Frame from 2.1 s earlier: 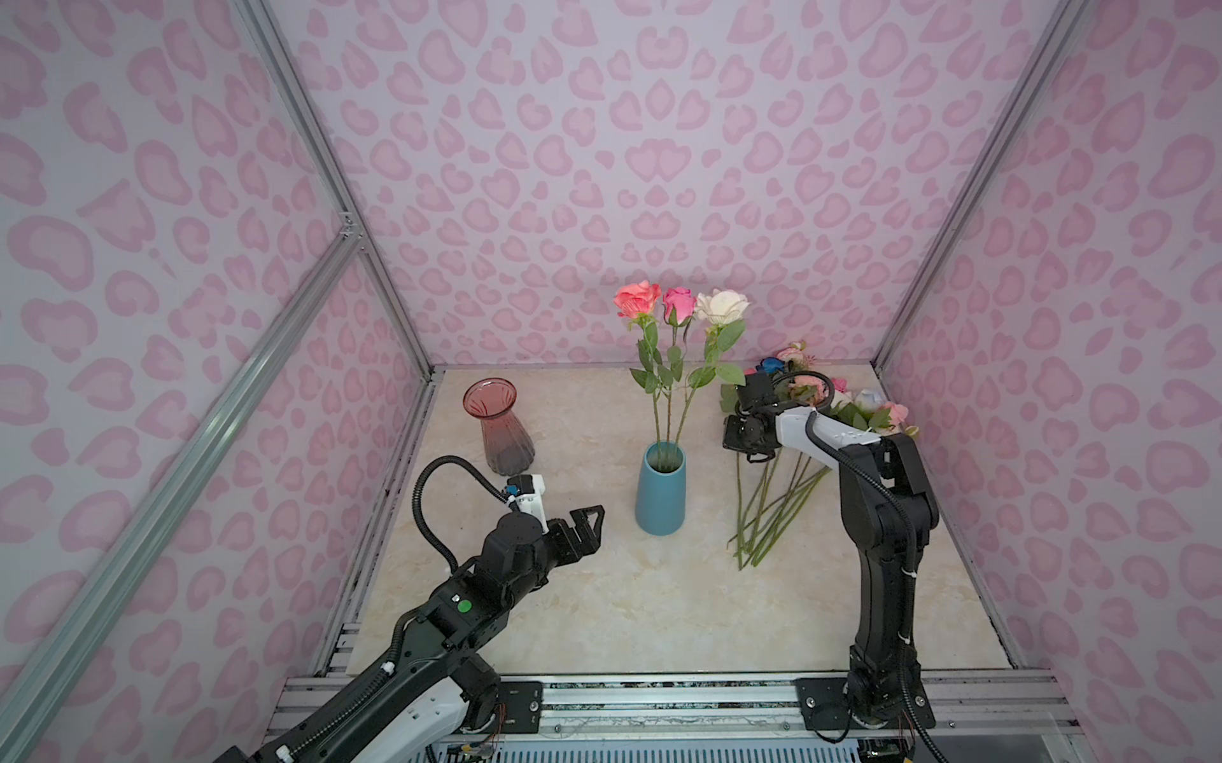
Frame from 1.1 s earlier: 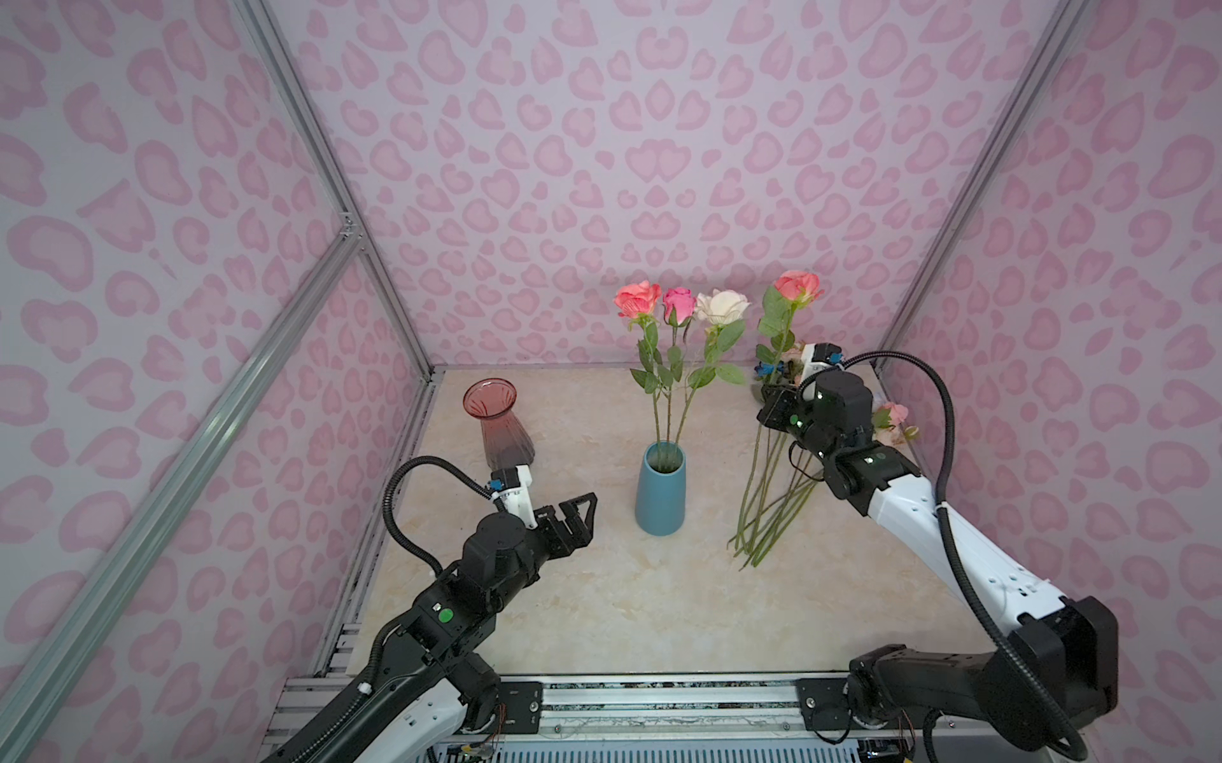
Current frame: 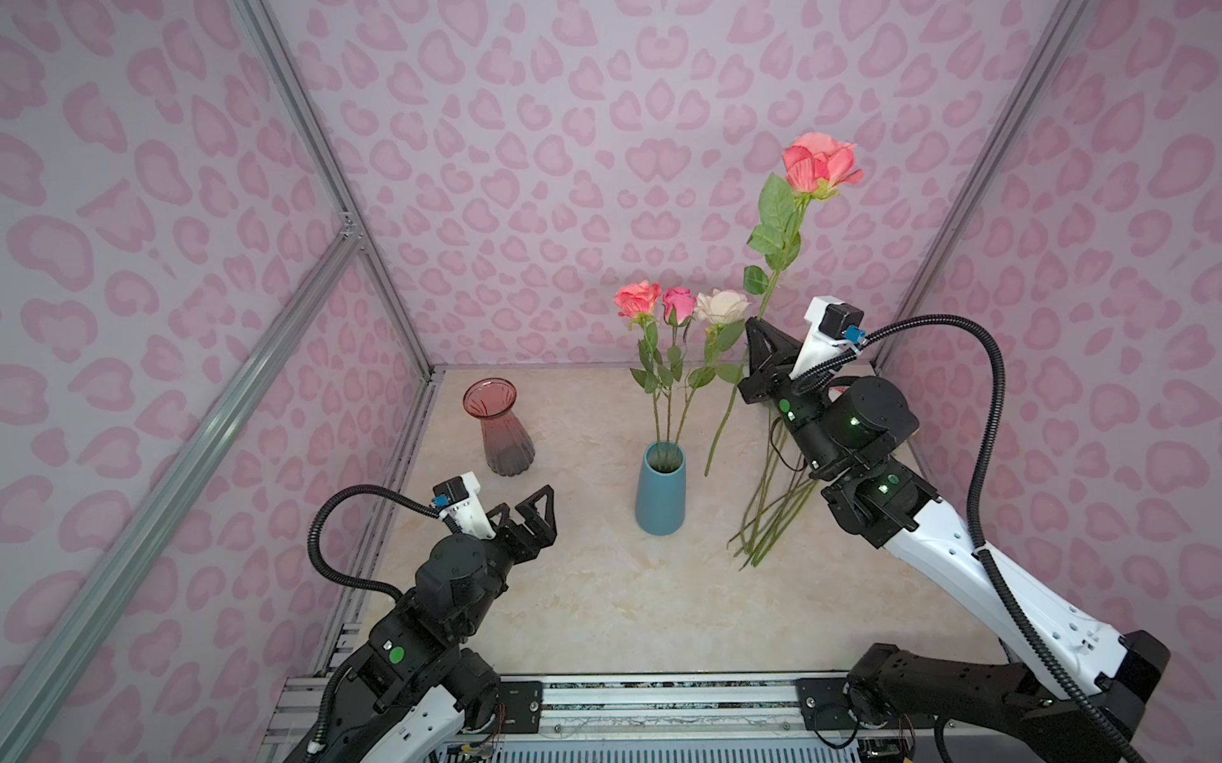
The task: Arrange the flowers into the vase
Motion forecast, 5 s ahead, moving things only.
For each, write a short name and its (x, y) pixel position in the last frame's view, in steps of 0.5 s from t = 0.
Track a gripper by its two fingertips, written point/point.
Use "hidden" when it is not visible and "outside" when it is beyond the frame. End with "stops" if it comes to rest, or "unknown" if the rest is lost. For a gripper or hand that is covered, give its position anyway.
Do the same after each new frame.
salmon pink rose: (771, 290) (728, 279) (703, 325) (687, 357) (680, 372) stops
blue rose: (769, 446) (769, 446) (769, 446) (769, 446) (769, 446) (769, 446) (769, 446) (769, 446) (769, 446) (768, 443) (762, 415)
robot's left gripper: (508, 505)/(551, 489) (504, 512)/(546, 495) (511, 517)/(553, 501) (524, 518)/(566, 500) (529, 515)/(571, 498) (536, 513)/(577, 497) (564, 509)/(605, 498) (586, 521)/(623, 512) (586, 528)/(623, 517) (590, 521)/(628, 511) (587, 516)/(625, 506)
robot's right gripper: (749, 321)/(750, 321) (708, 306)/(709, 306) (690, 362)/(691, 362) (681, 396)/(683, 395) (680, 401)/(685, 399) (685, 402)/(694, 400) (749, 407)/(759, 406) (785, 428)/(795, 432) (766, 447)/(773, 449) (766, 448)/(766, 448) (758, 422)/(758, 422)

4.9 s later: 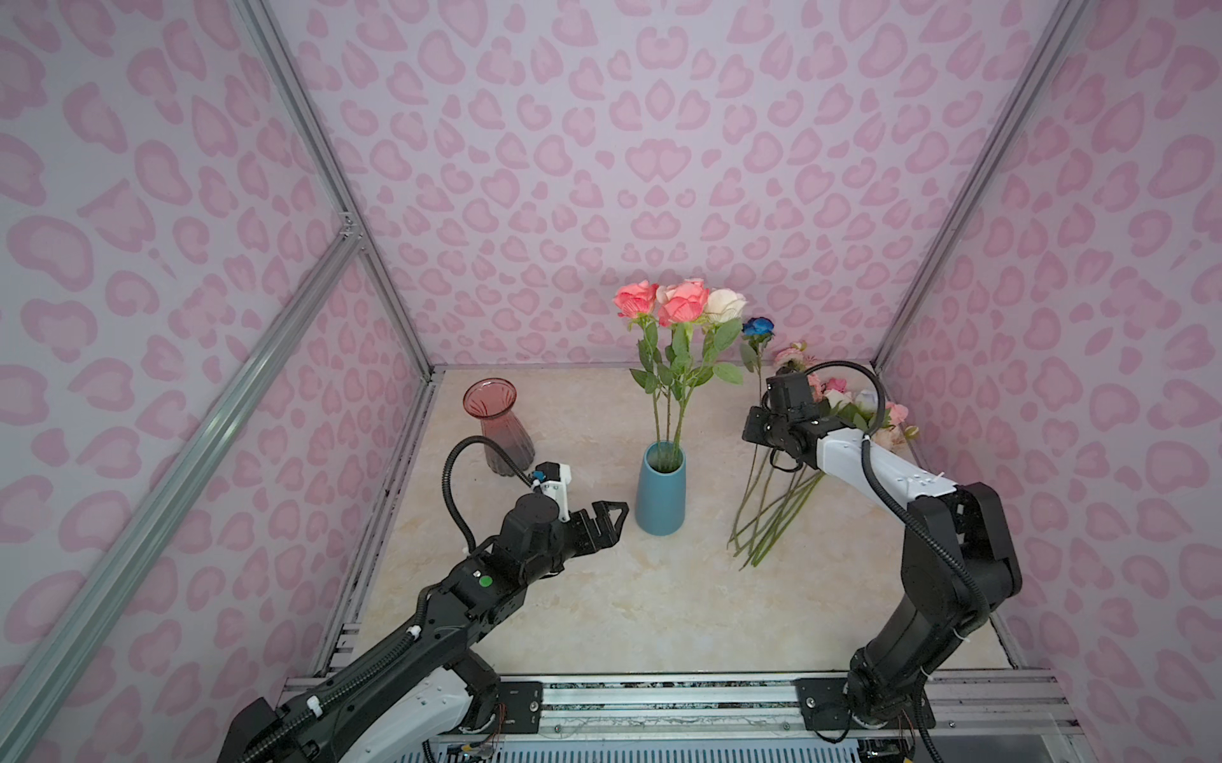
blue rose: (758, 420) (787, 385) (787, 337) (747, 303) (692, 275) (654, 286) (638, 324) (628, 357) (619, 370) stops
robot's left gripper: (589, 517)/(626, 507) (561, 509)/(600, 500) (519, 513)/(556, 500) (518, 514)/(556, 498) (521, 513)/(558, 497) (525, 511)/(562, 498) (529, 514)/(568, 501) (534, 513)/(573, 501) (534, 513)/(573, 501) (536, 514)/(575, 501) (549, 515)/(589, 504)
robot's right gripper: (757, 425)/(757, 425) (780, 404)/(780, 404) (781, 377)/(781, 377) (745, 365)/(746, 365) (686, 338)/(686, 338) (660, 341)/(660, 341) (648, 405)/(649, 405) (647, 420)/(650, 419) (649, 418)/(653, 416) (652, 417)/(657, 415) (695, 421)/(701, 419)

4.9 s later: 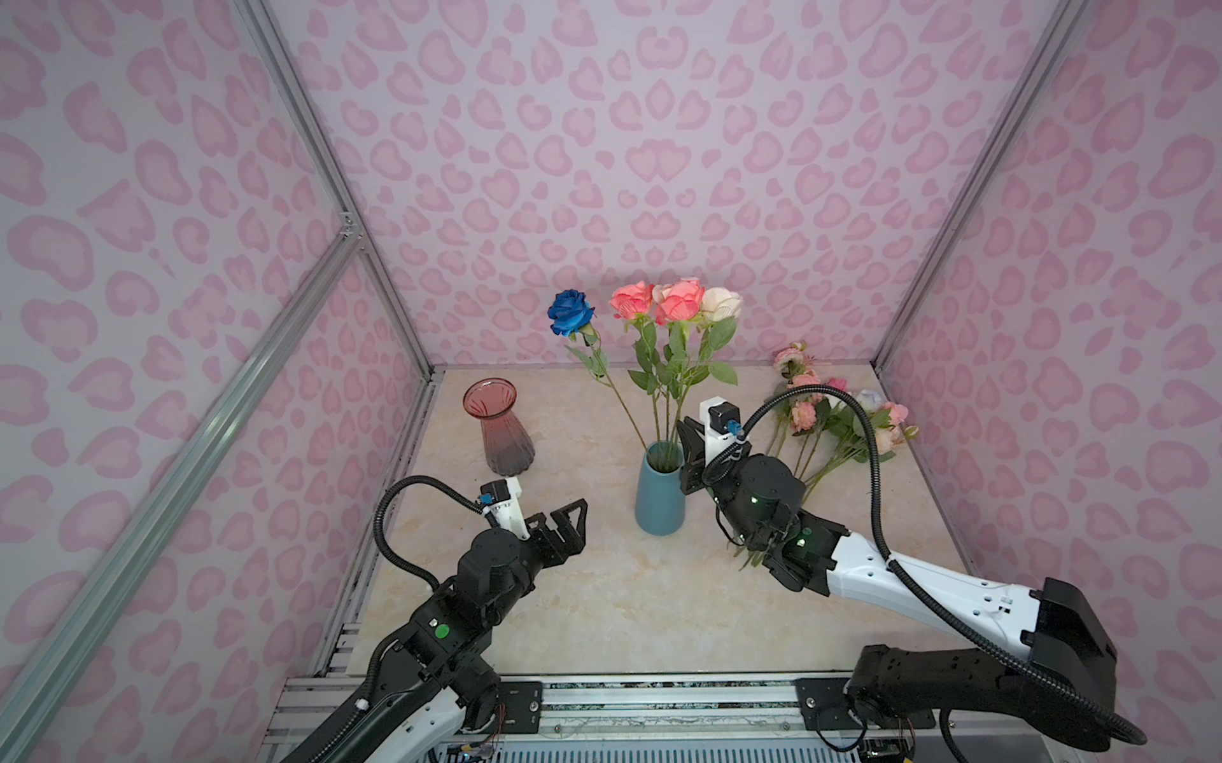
light pink multi-bloom flower stem: (783, 446) (783, 446) (783, 446) (783, 446) (782, 441) (787, 414) (793, 378) (787, 330) (743, 282) (694, 299) (666, 332)
robot's left gripper: (545, 515)/(585, 503) (570, 518)/(610, 508) (589, 527)/(626, 519) (593, 524)/(630, 518) (594, 519)/(632, 513) (587, 512)/(626, 507) (560, 499)/(602, 492) (518, 510)/(555, 496) stops
robot's right gripper: (679, 421)/(686, 419) (780, 410)/(788, 412) (801, 443)/(808, 446) (775, 454)/(781, 456) (776, 448)/(776, 448) (782, 414)/(783, 414) (778, 393)/(778, 393) (775, 365)/(775, 365) (716, 338)/(717, 338) (672, 338)/(673, 338) (654, 382)/(654, 381)

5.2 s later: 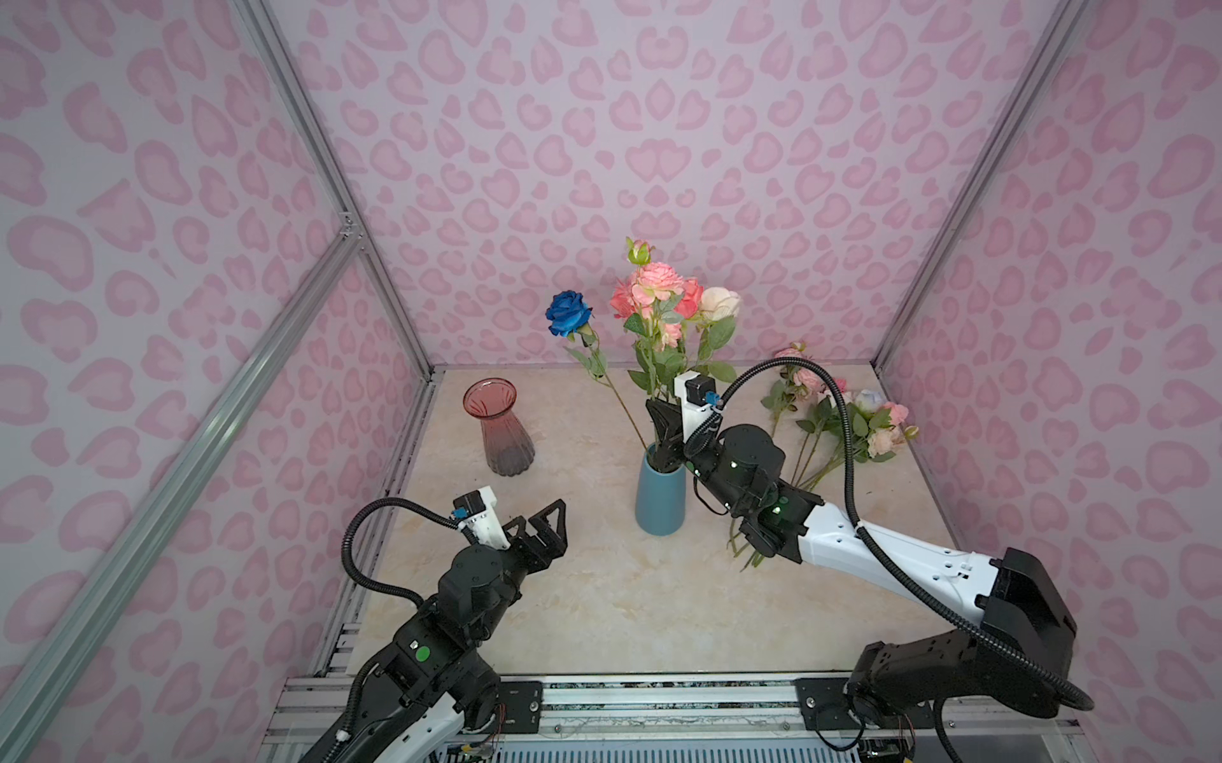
light pink multi-bloom flower stem: (661, 349) (653, 362) (638, 385) stops
robot's left gripper: (525, 518)/(563, 503) (529, 519)/(567, 504) (529, 521)/(568, 506) (531, 521)/(569, 506) (537, 515)/(577, 501) (565, 513)/(605, 504) (577, 518)/(617, 510) (578, 520)/(619, 513) (570, 517)/(613, 512) (547, 518)/(592, 512) (525, 533)/(570, 523)
robot's right gripper: (649, 401)/(649, 401) (645, 415)/(647, 414) (646, 421)/(653, 418) (648, 420)/(656, 416) (676, 413)/(686, 408) (781, 404)/(788, 405) (790, 423)/(797, 427) (763, 421)/(774, 426) (753, 419)/(765, 423) (739, 421)/(754, 424) (709, 431)/(729, 432)

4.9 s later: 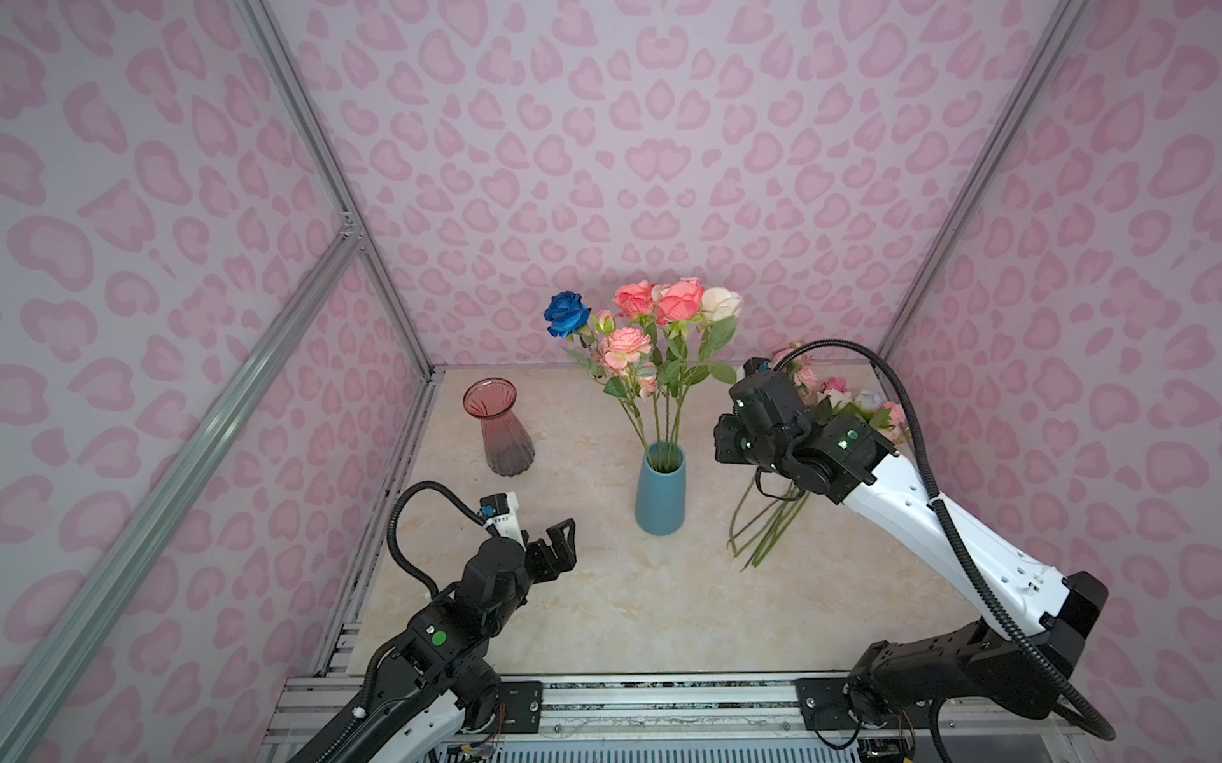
salmon pink rose: (678, 370) (678, 370) (678, 370) (670, 368) (667, 372) (666, 376) (663, 377) (676, 365) (696, 332) (692, 307) (697, 306)
blue rose: (609, 374) (609, 374) (609, 374) (606, 375) (614, 373) (623, 370) (618, 375) (623, 370) (644, 337) (641, 318) (648, 316)
light pink multi-bloom flower stem: (632, 385) (632, 385) (632, 385) (630, 387) (639, 387) (647, 387) (641, 395) (644, 389) (660, 359) (658, 335) (665, 333)
teal vase: (661, 490) (661, 490) (661, 490) (661, 490) (663, 490) (664, 490) (668, 487) (673, 480) (688, 448) (691, 423) (699, 419)
coral rose: (649, 370) (649, 370) (649, 370) (641, 372) (644, 372) (650, 372) (645, 375) (651, 367) (673, 336) (670, 313) (675, 313)
magenta rose: (674, 372) (674, 372) (674, 372) (666, 372) (666, 372) (668, 372) (665, 372) (674, 364) (692, 334) (688, 310) (693, 308)
white rose: (705, 370) (705, 370) (705, 370) (693, 365) (691, 363) (691, 362) (688, 362) (697, 355) (713, 328) (709, 303) (713, 300)
robot's right gripper: (716, 431)/(735, 432) (678, 447)/(701, 448) (676, 458)/(696, 458) (672, 454)/(686, 454) (681, 456)/(687, 456) (685, 456)/(690, 456) (687, 456)/(692, 456) (695, 445)/(698, 445) (712, 414)/(714, 414) (711, 384)/(713, 384) (721, 385)/(723, 384)

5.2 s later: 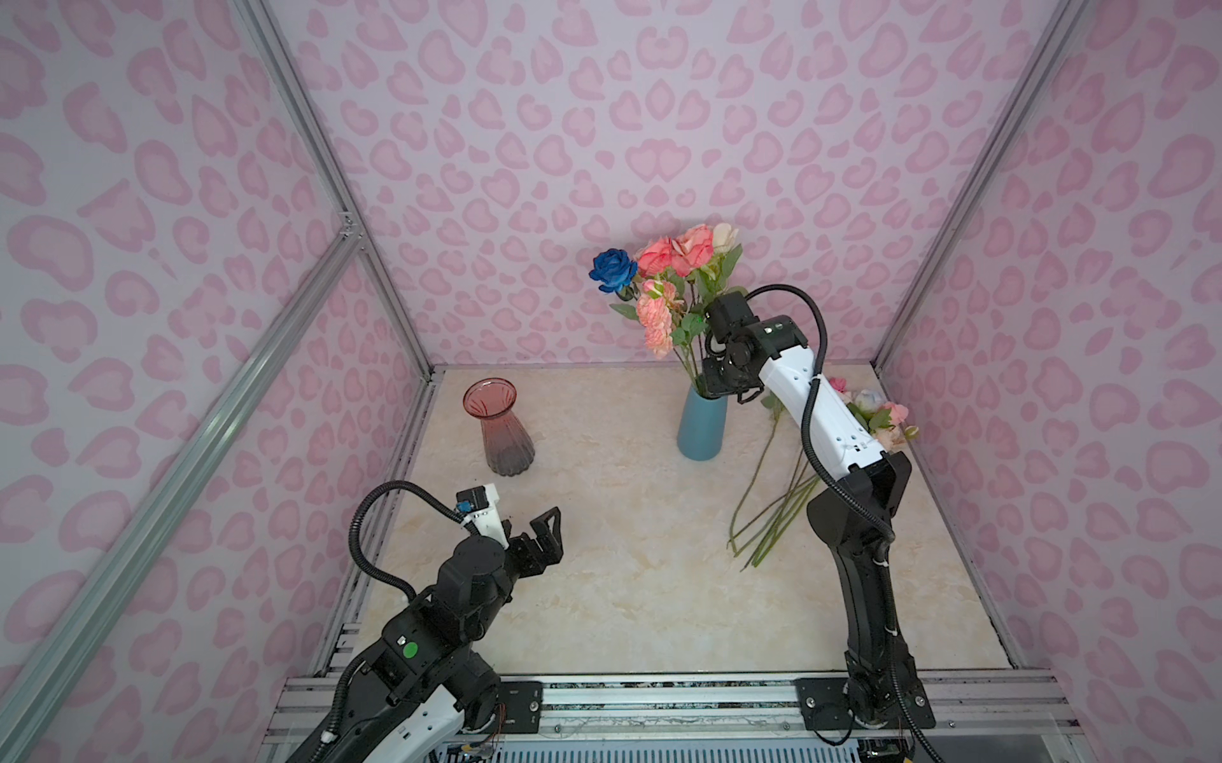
robot's left gripper: (511, 522)/(558, 511) (511, 518)/(558, 507) (501, 494)/(552, 482) (466, 431)/(518, 412) (430, 412)/(474, 388) (453, 416)/(487, 397) (467, 416)/(491, 404) (475, 415)/(487, 410) (484, 416)/(491, 412) (486, 417)/(493, 414) (493, 419)/(500, 416)
robot's right gripper: (723, 384)/(725, 384) (719, 370)/(726, 370) (725, 380)/(739, 379) (742, 398)/(758, 399) (748, 423)/(769, 425) (750, 439)/(771, 440) (751, 442)/(772, 443) (757, 440)/(779, 441) stops

